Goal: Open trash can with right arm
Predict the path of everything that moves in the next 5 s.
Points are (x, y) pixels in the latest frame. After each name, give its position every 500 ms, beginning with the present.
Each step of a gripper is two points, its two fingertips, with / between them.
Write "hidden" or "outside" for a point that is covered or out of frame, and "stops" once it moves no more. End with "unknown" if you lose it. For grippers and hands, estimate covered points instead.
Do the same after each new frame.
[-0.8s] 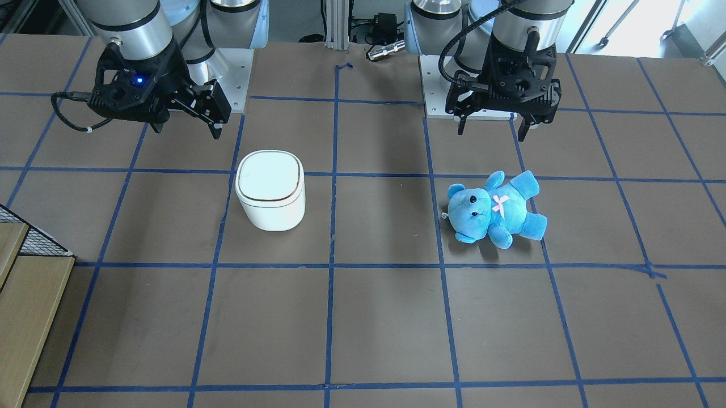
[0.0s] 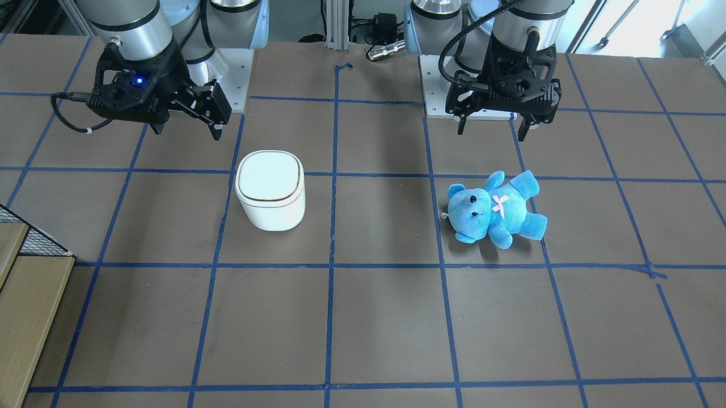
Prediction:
robot's right gripper: (215, 136)/(162, 129) (215, 136)/(162, 130) (215, 137)/(162, 130) (215, 136)/(162, 130) (216, 137)/(163, 130) (218, 137)/(165, 130) (218, 137)/(165, 130) (219, 137)/(167, 131) (219, 140)/(185, 137) (217, 144)/(217, 144) (231, 160)/(231, 160)

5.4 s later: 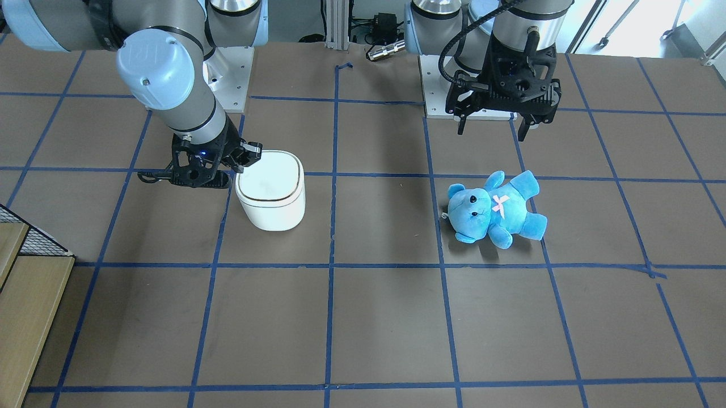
robot's right gripper: (238, 168)/(238, 168) (241, 173)/(241, 173) (243, 174)/(243, 174) (244, 174)/(244, 174) (244, 174)/(244, 174) (242, 175)/(242, 174) (230, 169)/(229, 169) (216, 165)/(180, 160) (213, 152)/(158, 143) stops

